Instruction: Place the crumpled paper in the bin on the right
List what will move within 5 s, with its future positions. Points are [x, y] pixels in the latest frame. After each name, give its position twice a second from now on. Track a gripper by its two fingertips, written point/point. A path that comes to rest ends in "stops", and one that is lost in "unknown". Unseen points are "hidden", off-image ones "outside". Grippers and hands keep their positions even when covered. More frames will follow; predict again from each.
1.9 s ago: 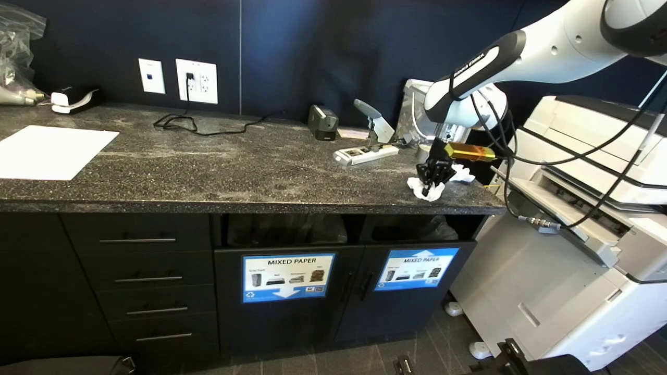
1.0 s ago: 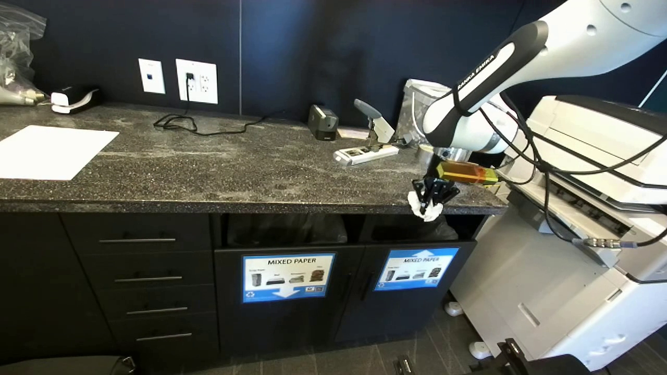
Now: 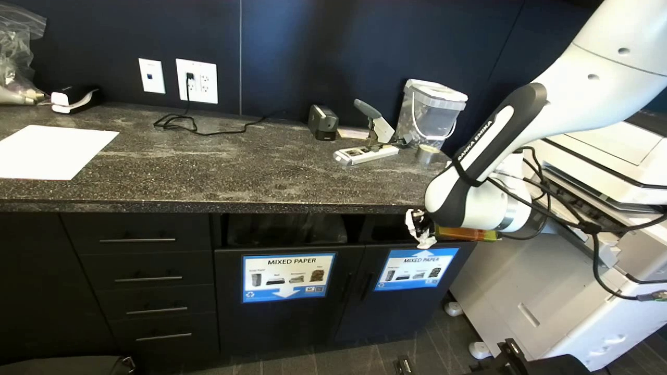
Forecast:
crumpled white paper: [420, 228] [415, 230] [411, 231] [407, 229] [402, 227] [398, 226] [389, 232] hidden hidden hidden hidden
gripper: [422, 234]/[417, 234] [414, 243]/[410, 242] [412, 238]/[408, 238] [408, 238]/[404, 237] [403, 230]/[399, 230] [397, 230]/[394, 230] [398, 229]/[391, 229] [405, 228]/[386, 230] [415, 228]/[393, 231] [434, 223]/[410, 226] [462, 196]/[436, 199]

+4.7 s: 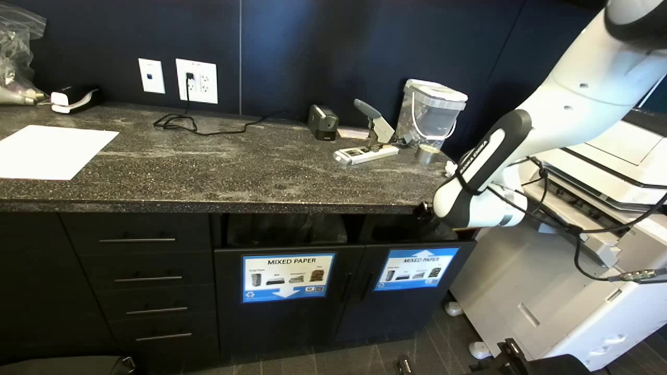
gripper: [443, 217]/[418, 220] [469, 187]/[443, 189] [487, 177]/[458, 175] [486, 180]/[458, 172] [483, 178]/[459, 166] [476, 179]/[458, 165] [473, 180]/[459, 165] [469, 184]/[458, 168] [466, 185]/[457, 171] [462, 180]/[459, 175] [453, 176]/[450, 174]

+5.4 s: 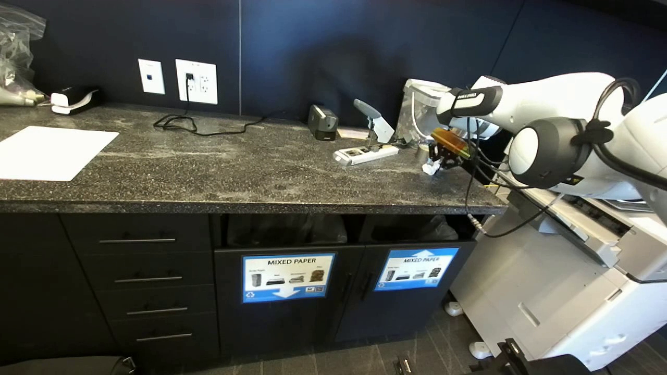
crumpled white paper: [431, 167] [422, 169] [412, 171] [419, 183] [426, 194] [426, 203] [425, 241] [418, 240] [410, 241] [409, 233] [407, 230]
gripper: [437, 172]/[434, 170] [422, 171]/[418, 170] [415, 176]/[411, 175] [423, 186]/[420, 186] [431, 198]/[427, 199] [429, 204]/[425, 205] [428, 241]/[424, 241] [420, 242]/[415, 242] [412, 245]/[407, 245] [413, 234]/[408, 234] [408, 232]/[404, 232]

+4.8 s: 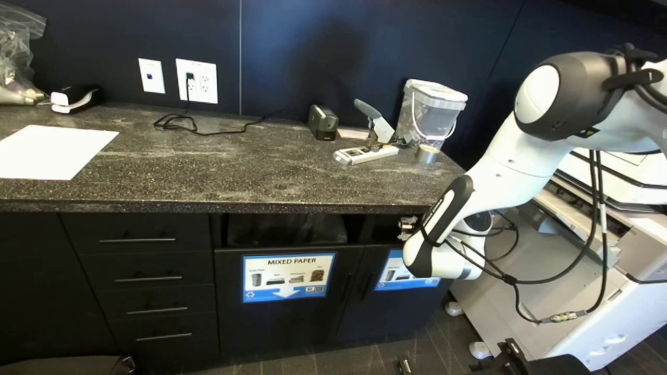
gripper: [410, 231]/[406, 231] [406, 233]/[402, 232] [404, 228]/[400, 227] [408, 231]/[392, 229] [412, 228]/[390, 226] [420, 229]/[397, 228] [430, 224]/[407, 226] [454, 207]/[430, 210] [484, 180]/[456, 180] [542, 153]/[511, 148] [544, 153]/[515, 147]

